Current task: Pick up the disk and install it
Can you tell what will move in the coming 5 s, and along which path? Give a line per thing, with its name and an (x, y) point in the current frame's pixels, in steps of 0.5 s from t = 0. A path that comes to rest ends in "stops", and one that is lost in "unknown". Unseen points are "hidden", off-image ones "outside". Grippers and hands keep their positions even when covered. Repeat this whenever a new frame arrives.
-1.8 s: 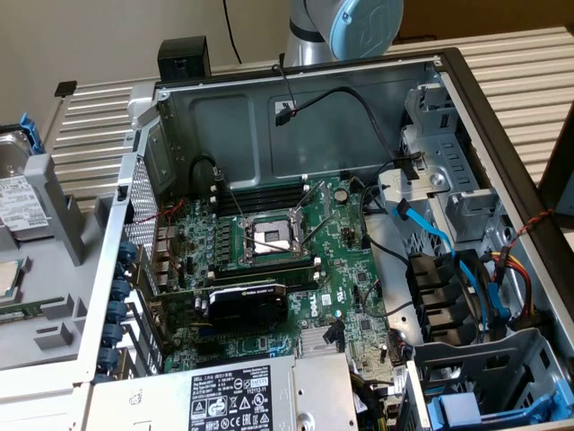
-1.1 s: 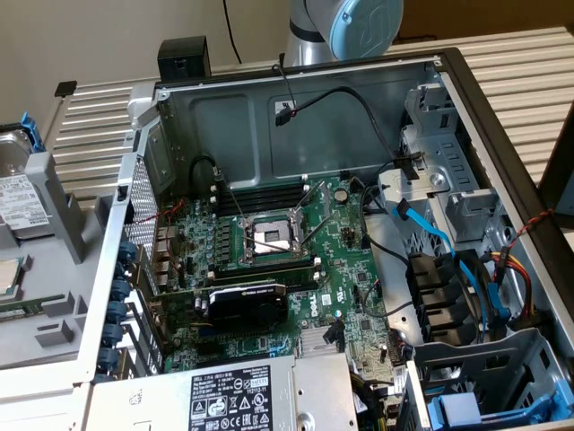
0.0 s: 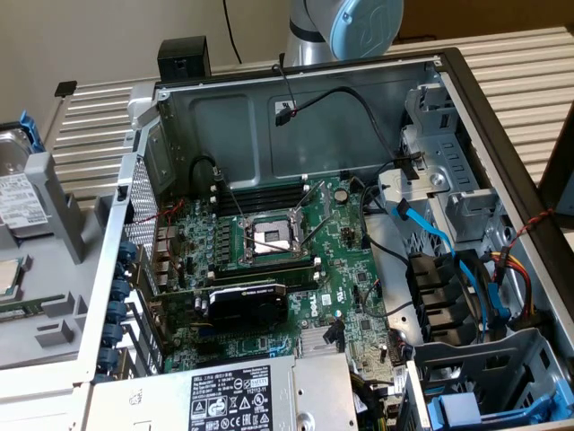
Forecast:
hard disk in blue caddy: (20, 181) (19, 179) (18, 178) (17, 178) (17, 178) (15, 178) (14, 177) (13, 178) (11, 184) (10, 189) (8, 195)
gray plastic parts tray: (44, 284) (44, 284) (43, 284) (42, 284) (42, 284) (40, 286) (39, 288) (38, 291) (37, 295) (36, 298) (35, 302)

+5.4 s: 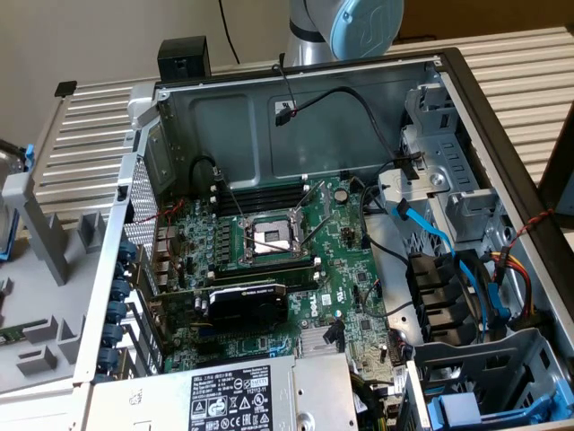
hard disk in blue caddy: (7, 199) (7, 194) (6, 188) (6, 183) (5, 177) (5, 165) (4, 152) (4, 142) (5, 130) (6, 118) (8, 105)

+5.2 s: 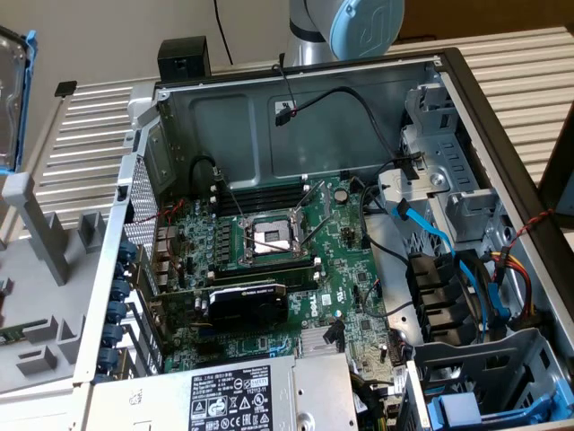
hard disk in blue caddy: (8, 101) (10, 90) (12, 76) (13, 63) (16, 51) (20, 40) (25, 33) (30, 26) (36, 19) (49, 14) (69, 12)

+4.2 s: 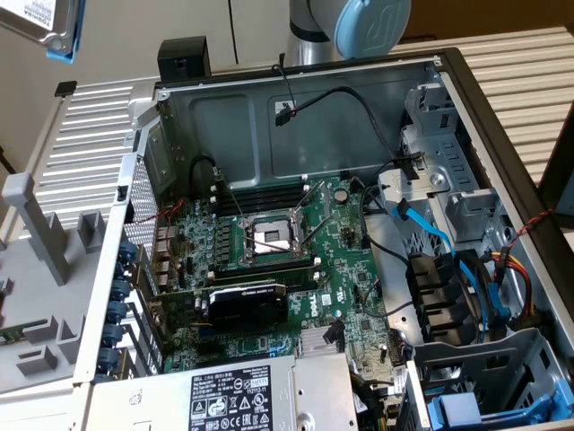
hard disk in blue caddy: (38, 16) (57, 13) (77, 11) (97, 8) (117, 7) (129, 7) (138, 6) (151, 6) (166, 5) (180, 5) (190, 5)

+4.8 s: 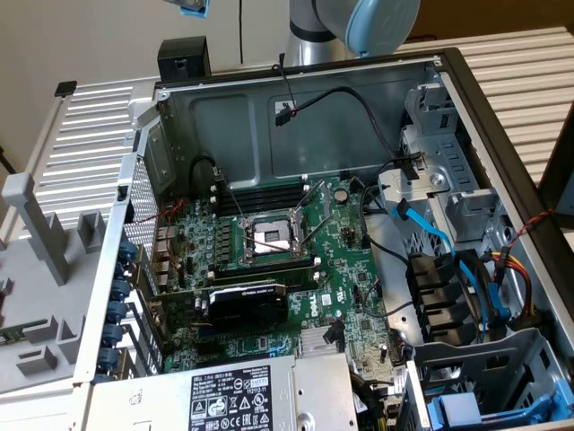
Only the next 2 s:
hard disk in blue caddy: (188, 4) (194, 6) (199, 7) (204, 8) (210, 9)

